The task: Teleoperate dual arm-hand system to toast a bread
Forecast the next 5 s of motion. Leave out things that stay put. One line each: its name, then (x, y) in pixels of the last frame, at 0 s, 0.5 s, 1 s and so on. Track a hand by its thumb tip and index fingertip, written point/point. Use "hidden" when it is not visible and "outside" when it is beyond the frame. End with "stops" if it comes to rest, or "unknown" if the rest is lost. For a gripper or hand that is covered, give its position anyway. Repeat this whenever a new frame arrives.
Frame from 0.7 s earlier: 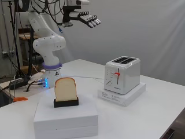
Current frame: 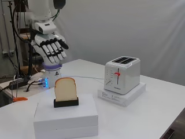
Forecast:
slice of bread: (66, 91) (66, 91) (65, 90) (81, 80) (115, 58) (131, 48) (127, 50) (129, 56) hidden hidden hidden
black bread holder: (66, 103) (66, 103) (66, 103) (69, 102) (72, 101) stops
flat white box: (66, 112) (66, 112) (66, 112) (68, 111) (72, 111) stops
five-fingered robot hand: (68, 48)/(66, 57) (78, 67)/(82, 73) (72, 81)/(75, 87) (79, 77)/(79, 80) (115, 56)/(117, 55) (130, 48)/(134, 48) (127, 49)/(132, 48) (129, 54)/(135, 54) (130, 56)/(138, 56) (127, 61)/(136, 65) (122, 69)/(129, 78)

